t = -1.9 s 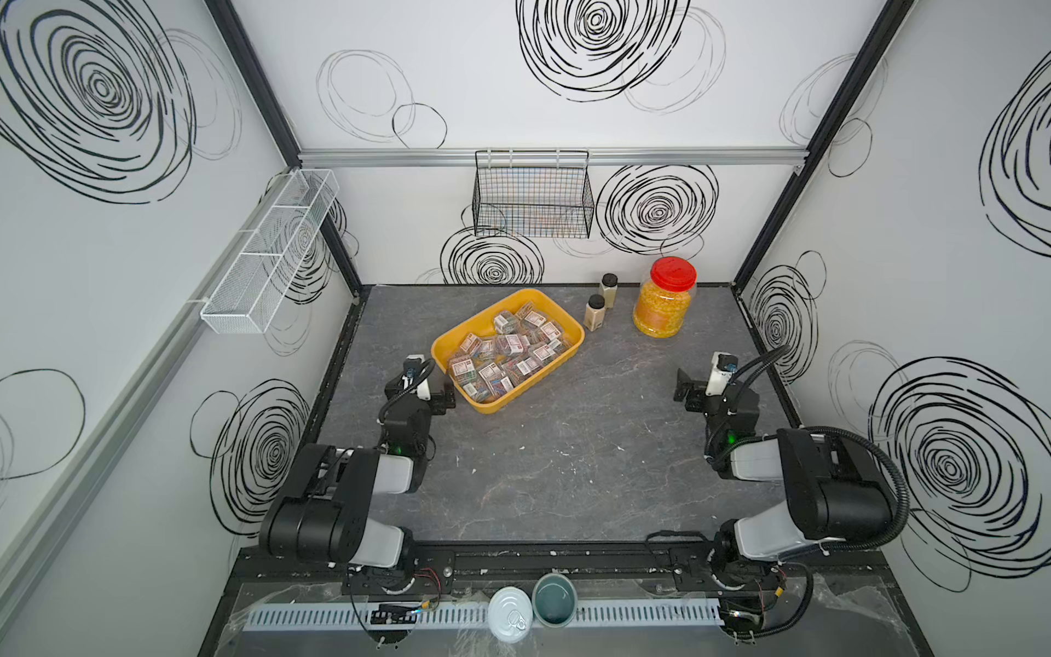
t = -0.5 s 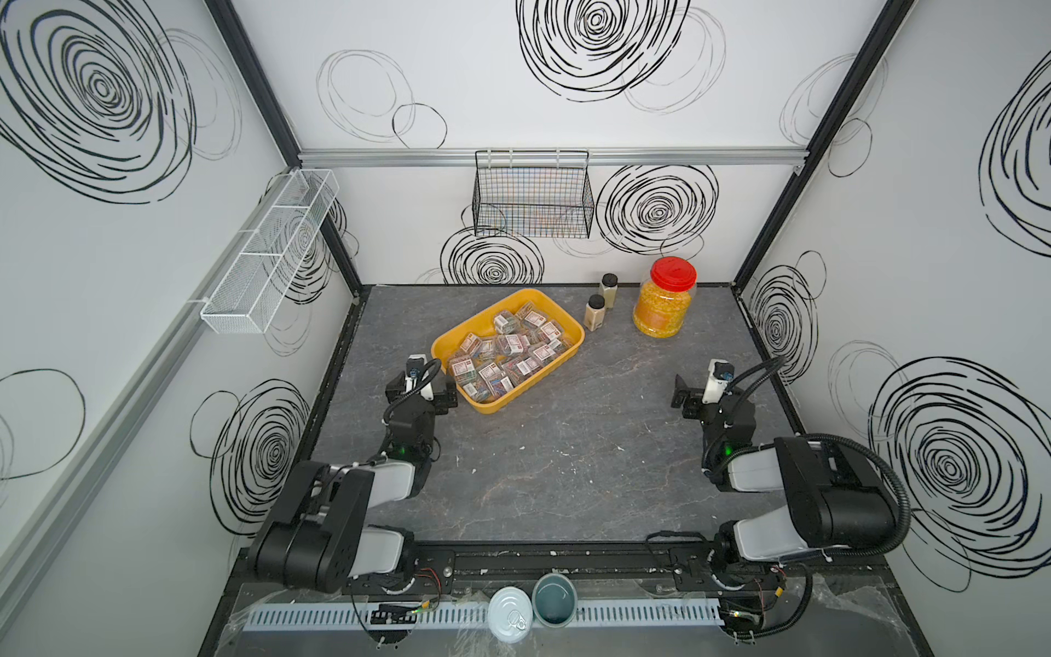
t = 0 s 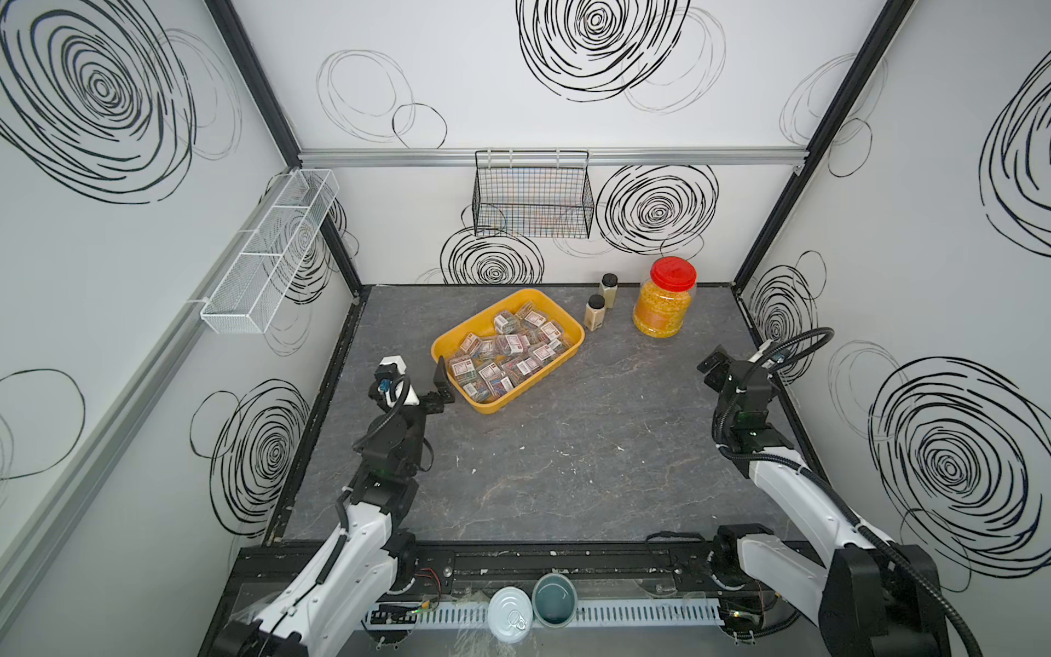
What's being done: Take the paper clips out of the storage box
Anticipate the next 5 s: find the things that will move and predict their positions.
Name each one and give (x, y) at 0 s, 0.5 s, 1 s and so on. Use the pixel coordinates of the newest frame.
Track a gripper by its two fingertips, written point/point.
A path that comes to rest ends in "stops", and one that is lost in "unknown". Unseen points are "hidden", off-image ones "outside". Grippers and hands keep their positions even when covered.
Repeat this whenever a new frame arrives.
yellow storage box: (507, 350) (507, 350) (507, 350) (507, 350) (504, 350) (508, 356) (524, 369) (542, 385) (553, 394) stops
clear paper clip case: (512, 345) (512, 345) (512, 345) (512, 345) (510, 345) (514, 349) (526, 360) (540, 374) stops
clear paper clip case: (498, 351) (498, 351) (498, 351) (498, 351) (496, 351) (501, 356) (516, 370) (533, 386) (544, 396) stops
clear paper clip case: (521, 337) (521, 337) (521, 337) (521, 337) (519, 336) (520, 337) (528, 346) (538, 359) stops
left gripper: (376, 371)/(442, 358) (351, 411)/(406, 386) (364, 401)/(419, 380) (376, 391)/(433, 374) (381, 388)/(438, 371) stops
right gripper: (718, 347)/(765, 360) (639, 353)/(686, 358) (601, 354)/(636, 353) (564, 355)/(585, 348) (548, 355)/(563, 347) (557, 351)/(570, 344) (568, 349)/(579, 343) (575, 351)/(587, 346) (588, 350)/(603, 347) (589, 367)/(605, 363) (585, 381)/(601, 379)

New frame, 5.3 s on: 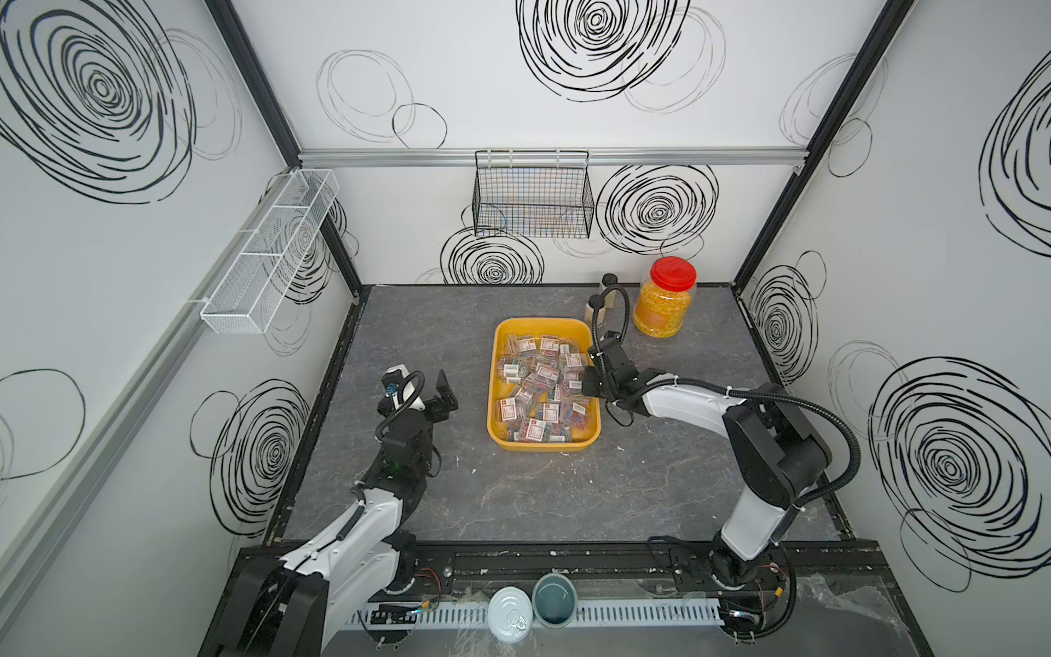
clear paper clip case: (545, 371) (550, 373) (552, 371) (547, 366) (547, 366) (547, 366) hidden hidden hidden (637, 379) (646, 410)
right gripper: (583, 383)/(598, 383) (588, 383)/(601, 383) (590, 378)/(603, 378) (580, 361)/(595, 360) (551, 355)/(574, 355) (536, 365)/(559, 364) (530, 363)/(554, 360) (528, 359)/(551, 354) (553, 365)/(576, 361) (612, 382)/(638, 382) (635, 414)/(660, 414)

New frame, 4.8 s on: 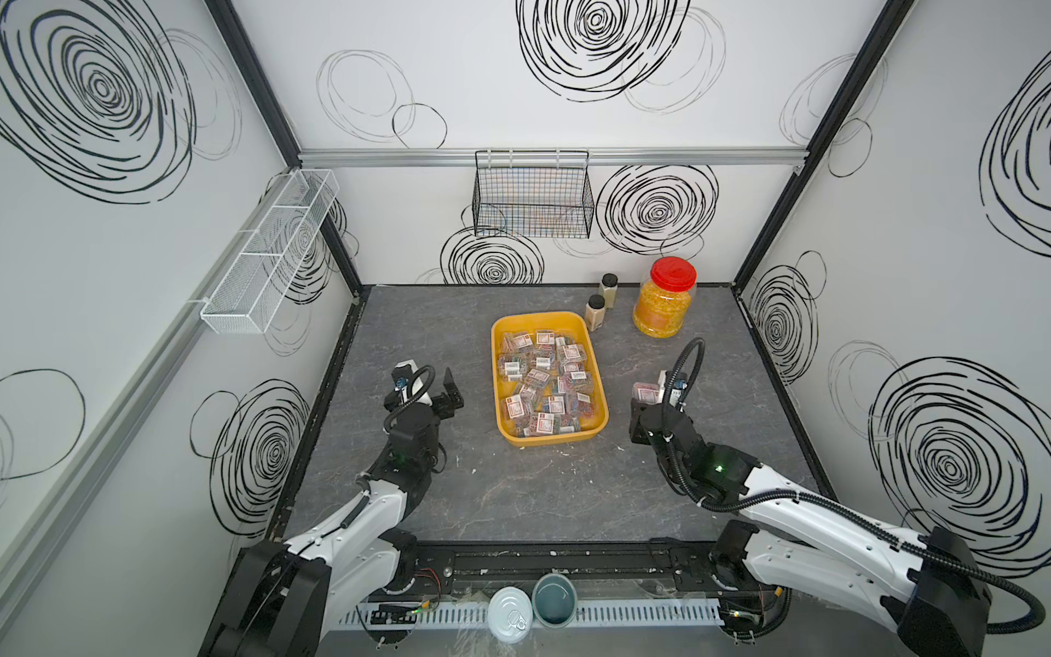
clear paper clip case: (647, 394) (645, 417) hidden hidden hidden hidden hidden (645, 419) stops
left gripper: (389, 381)/(448, 366) (397, 378)/(456, 366) (396, 378)/(455, 365) (396, 378)/(455, 365) (396, 378)/(455, 365) (390, 376)/(450, 361) (382, 373)/(445, 356) (370, 378)/(434, 355) (447, 373)/(501, 366) (506, 354)/(543, 357) (525, 356)/(559, 363)
right gripper: (634, 399)/(660, 399) (634, 422)/(660, 422) (633, 418)/(663, 420) (634, 406)/(674, 414) (635, 395)/(684, 408) (638, 359)/(688, 375) (640, 316)/(690, 335) (627, 287)/(677, 304) (616, 283)/(661, 297) (626, 280)/(667, 295) (638, 276)/(677, 289)

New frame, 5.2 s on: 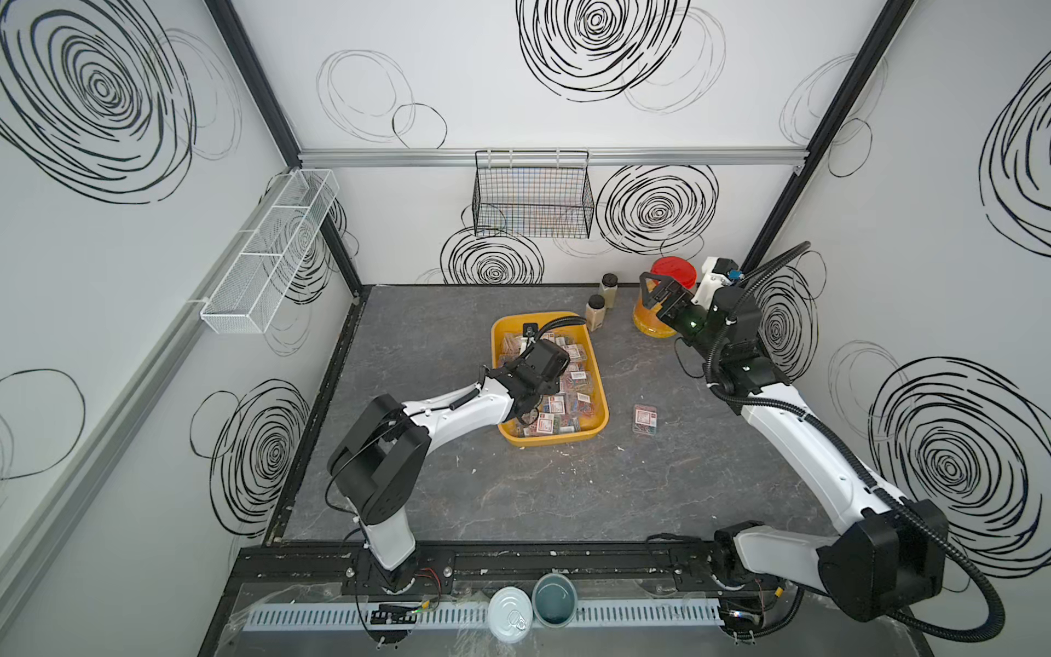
left gripper: (532, 356)/(565, 365) (532, 363)/(562, 375) (531, 370)/(557, 385) (530, 371)/(554, 385) (528, 370)/(550, 381) (505, 367)/(528, 376) (437, 400)/(461, 406) (442, 402)/(467, 407) (451, 400)/(475, 407) (456, 400)/(480, 408) (461, 399)/(485, 409)
right gripper: (642, 274)/(681, 287) (638, 274)/(678, 287) (636, 275)/(675, 289) (630, 276)/(670, 289) (621, 277)/(661, 287) (602, 278)/(640, 284) (588, 279)/(621, 277) (575, 277)/(612, 276) (577, 276)/(613, 276) (581, 277)/(616, 276) (585, 277)/(619, 276)

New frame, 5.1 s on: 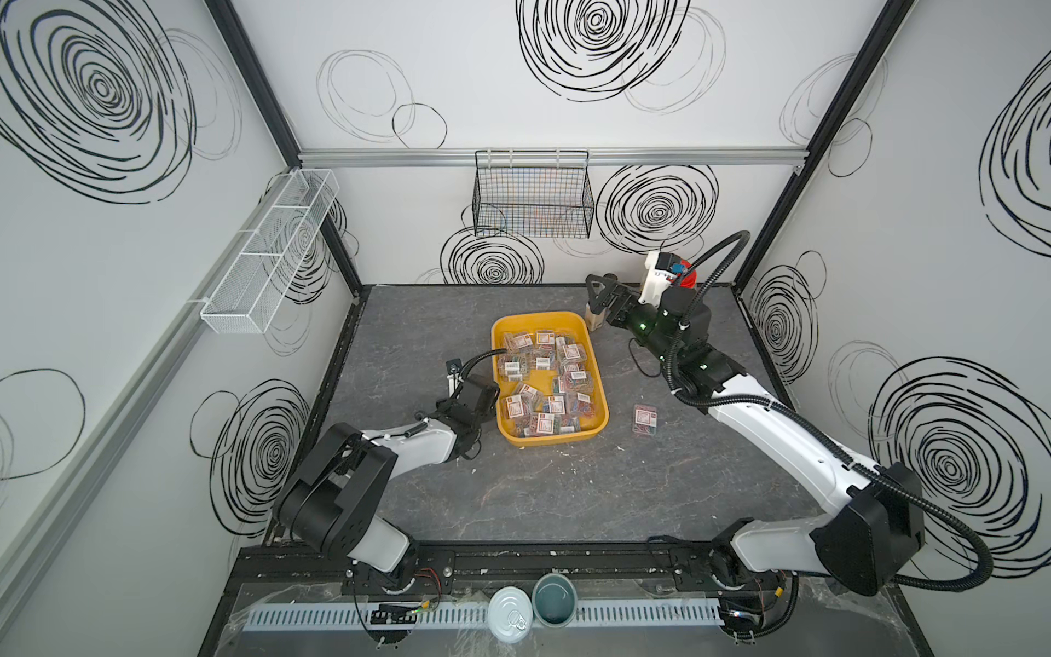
left gripper: (461, 399)/(486, 409) (471, 391)/(500, 401) (492, 381)/(523, 391) (514, 371)/(546, 380) (527, 360)/(556, 370) (526, 355)/(554, 364) (534, 352)/(560, 361) stops
right gripper: (586, 278)/(619, 276) (581, 279)/(616, 276) (590, 281)/(627, 286) (608, 281)/(647, 295) (639, 277)/(677, 293) (627, 279)/(665, 291) stops

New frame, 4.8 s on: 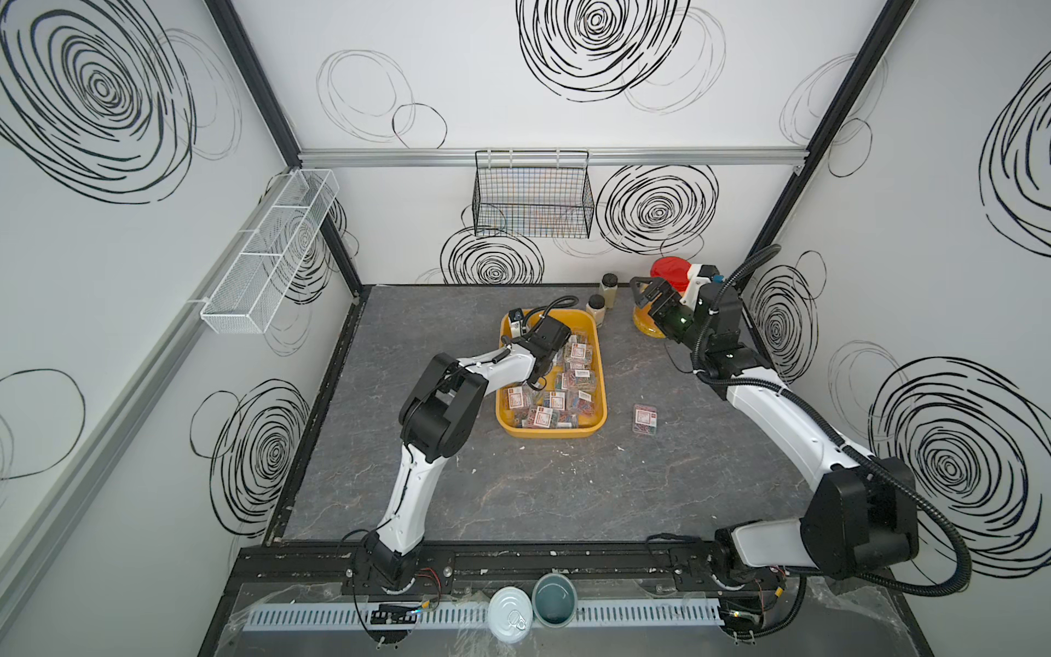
left gripper: (537, 350)/(560, 358) (532, 340)/(555, 348) (486, 356)/(509, 365) (425, 388)/(449, 393) (421, 390)/(446, 395) (430, 384)/(455, 389) (438, 385)/(463, 390) (447, 388)/(470, 394) (449, 390)/(475, 396) (448, 391)/(476, 400) (453, 393)/(481, 402)
right gripper: (632, 278)/(670, 289) (627, 276)/(665, 287) (575, 301)/(608, 307) (553, 303)/(587, 308) (536, 304)/(570, 308) (529, 303)/(563, 306) (526, 301)/(561, 304) (525, 299)/(559, 302) (530, 303)/(565, 306) (552, 309)/(584, 315) (560, 330)/(588, 333)

